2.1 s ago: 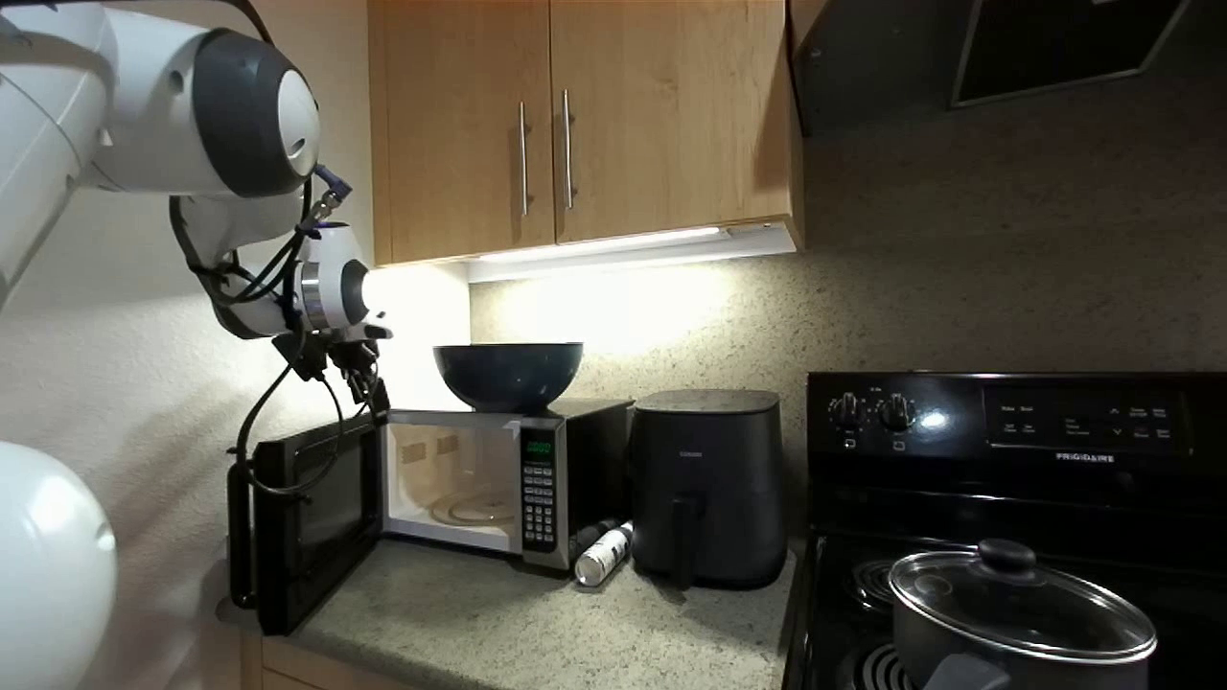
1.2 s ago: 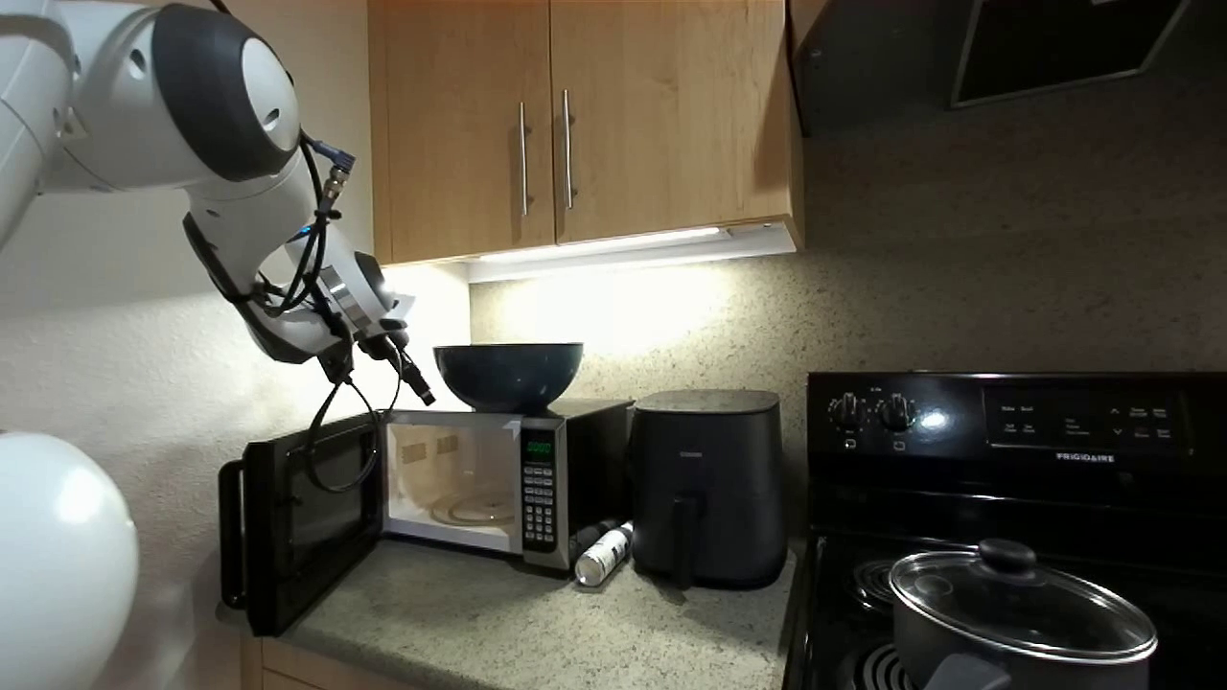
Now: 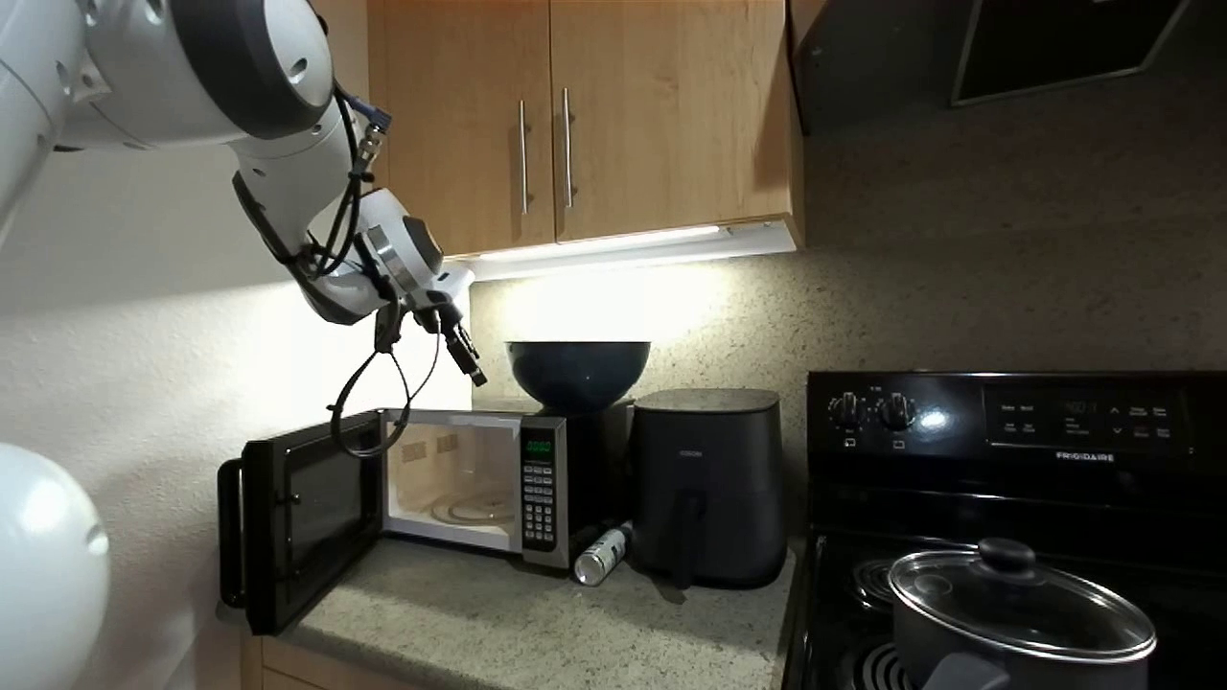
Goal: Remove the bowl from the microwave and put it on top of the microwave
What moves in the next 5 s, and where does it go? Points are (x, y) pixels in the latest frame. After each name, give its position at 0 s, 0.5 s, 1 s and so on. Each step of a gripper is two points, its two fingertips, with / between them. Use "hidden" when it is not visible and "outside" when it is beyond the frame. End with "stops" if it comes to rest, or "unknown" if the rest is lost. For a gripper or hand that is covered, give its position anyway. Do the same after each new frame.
gripper: (484, 384)/(477, 361) (456, 384)/(450, 360) (459, 393)/(453, 369) (494, 401)/(492, 375) (493, 404)/(492, 377) (424, 465)/(414, 439) (408, 488)/(398, 459) (348, 517)/(331, 490) (215, 556)/(185, 536) (196, 544)/(151, 525) (218, 542)/(171, 516)

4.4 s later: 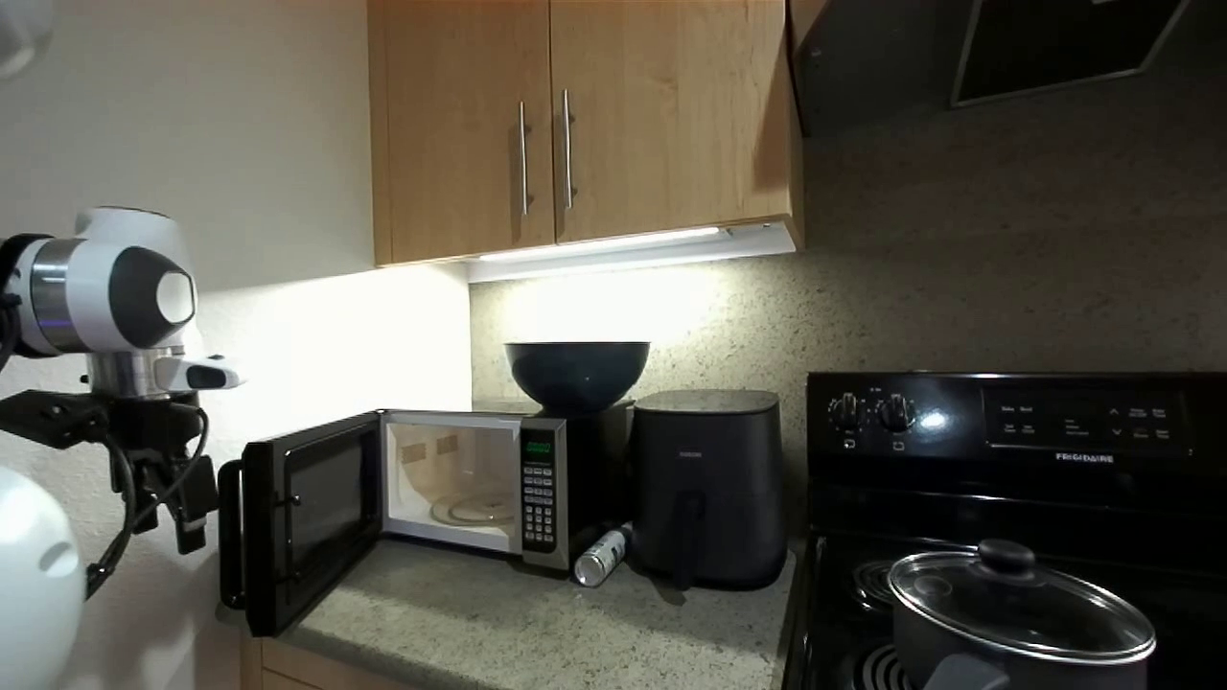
microwave door: (307, 517) (314, 517) (321, 517) (336, 517) (356, 516) (376, 514) (398, 511) (410, 508) (416, 505) stops
gripper: (192, 549)/(149, 532) (210, 542)/(162, 517) (260, 531)/(221, 501) (335, 501)/(310, 469) (375, 475)/(357, 444) (372, 475)/(354, 444) (417, 436)/(395, 412) (428, 423)/(407, 398) (471, 431)/(446, 420) (513, 405)/(488, 402) (502, 437)/(480, 431)

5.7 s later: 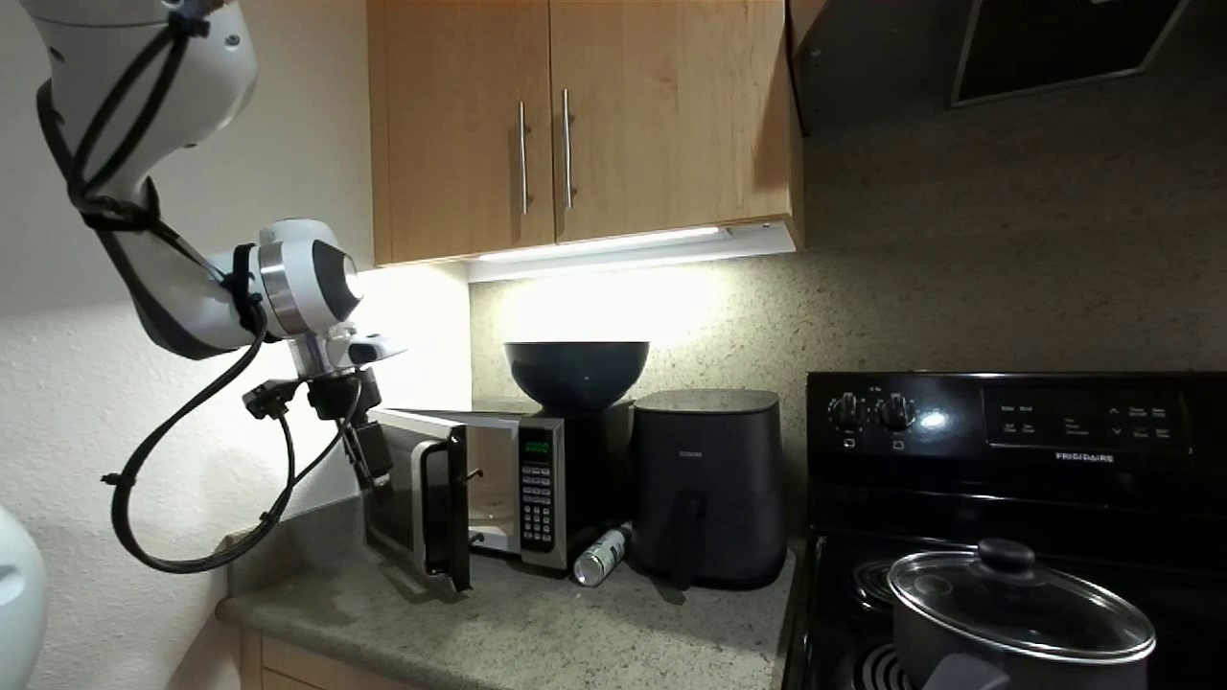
microwave door: (418, 500) (418, 500) (421, 499) (424, 497) (430, 494) (431, 493) (431, 493) (431, 493) (439, 488) stops
gripper: (387, 502)/(371, 488) (387, 468)/(363, 444) (402, 464)/(378, 440) (449, 462)/(431, 434) (469, 457)/(459, 426) (471, 460)/(464, 427) (431, 473)/(420, 443) (431, 494)/(421, 467) (481, 495)/(473, 465) (485, 496)/(483, 462) (485, 496)/(483, 462)

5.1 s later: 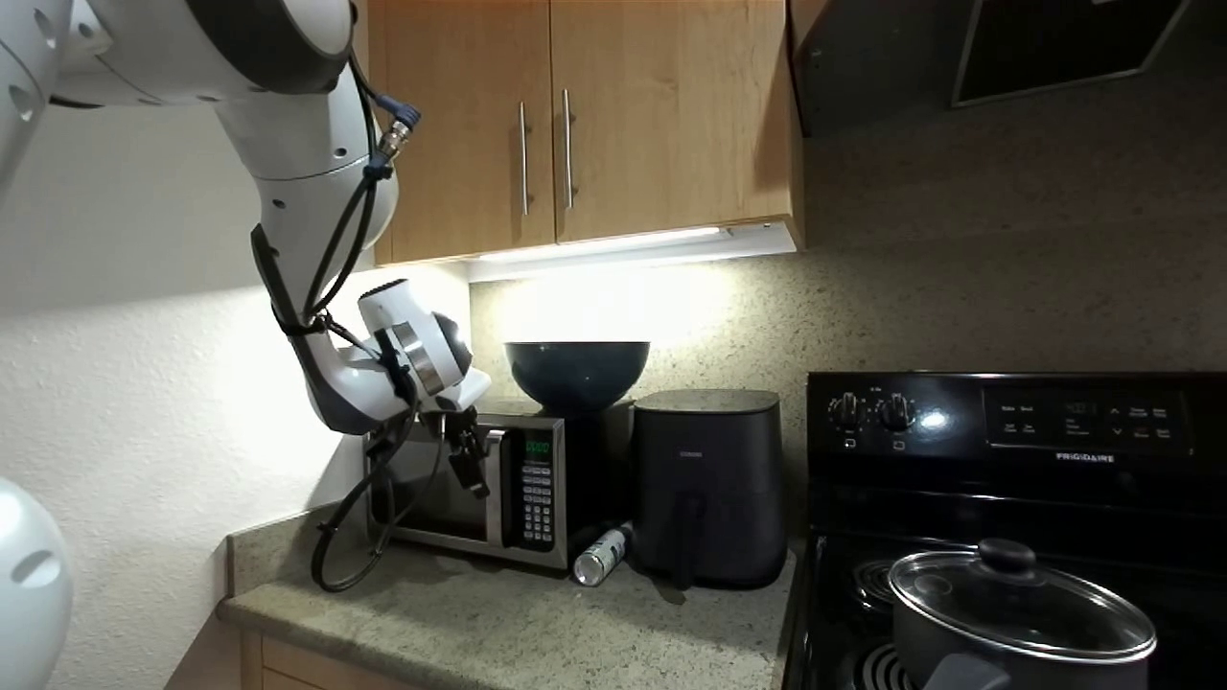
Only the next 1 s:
gripper: (485, 496)/(483, 462) (481, 501)/(479, 468) (442, 517)/(437, 489)

